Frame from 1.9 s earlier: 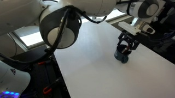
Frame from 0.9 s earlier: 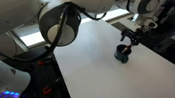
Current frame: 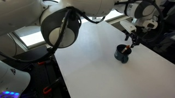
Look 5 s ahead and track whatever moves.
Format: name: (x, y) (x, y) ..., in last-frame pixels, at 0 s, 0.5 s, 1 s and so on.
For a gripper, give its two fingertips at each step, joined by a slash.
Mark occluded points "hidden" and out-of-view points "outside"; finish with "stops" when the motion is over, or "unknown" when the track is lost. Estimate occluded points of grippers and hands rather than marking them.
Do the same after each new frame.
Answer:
dark teal mug: (123, 54) (123, 54) (123, 54) (123, 54) (123, 55) (124, 56) (124, 56) (124, 56) stops
red and white marker: (125, 50) (125, 50) (125, 50) (125, 51) (125, 51) (125, 52) (125, 52) (125, 52) stops
gripper: (132, 47)/(126, 41) (133, 46)/(128, 39) (133, 47)/(127, 40) (129, 51)/(122, 44) (126, 53)/(121, 47) (127, 55)/(121, 48) (130, 51)/(123, 44) (130, 51)/(123, 44) (129, 56)/(122, 48) (131, 56)/(123, 48) (136, 52)/(128, 44)

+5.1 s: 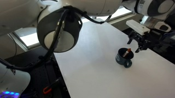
gripper: (136, 52)/(129, 44) (135, 54)/(128, 46) (134, 55)/(127, 47) (138, 55)/(131, 47) (134, 57)/(126, 48) (131, 56)/(126, 51) (132, 58)/(125, 51) (131, 60)/(123, 52) (131, 59)/(122, 51) stops

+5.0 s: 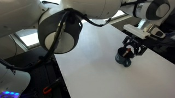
gripper: (131, 58)/(123, 50) (132, 57)/(123, 50) (128, 56)/(123, 51) (128, 56)/(122, 51) (128, 57)/(123, 53) (122, 59)/(122, 58) (125, 59)/(121, 56) (127, 59)/(121, 54) (126, 59)/(121, 55) (124, 58)/(122, 56) (124, 58)/(122, 56)

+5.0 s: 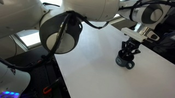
dark teal mug: (125, 59) (125, 59) (125, 59) (125, 59) (122, 54) (120, 53) (120, 53) (120, 53) (120, 53) (120, 53) (121, 54)
red and white marker: (125, 55) (126, 54) (131, 51) (130, 48) (124, 43) (125, 40) (129, 37) (125, 36) (118, 37) (114, 39) (111, 47)
gripper: (124, 58)/(122, 56) (125, 56)/(123, 55) (133, 51)/(131, 49) (131, 48)/(129, 47) (124, 42)/(123, 41) (125, 40)/(123, 39) (130, 37)/(128, 36) (125, 36)/(123, 35) (118, 38)/(116, 37) (114, 41)/(112, 40) (112, 49)/(110, 48)

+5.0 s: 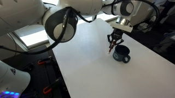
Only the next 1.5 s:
dark teal mug: (121, 54) (124, 56) (126, 59) (128, 60)
red and white marker: (111, 47) (112, 51) (112, 52) (112, 53)
gripper: (112, 49)/(110, 48) (112, 52)/(109, 51) (117, 53)/(109, 50) (118, 54)/(109, 49)

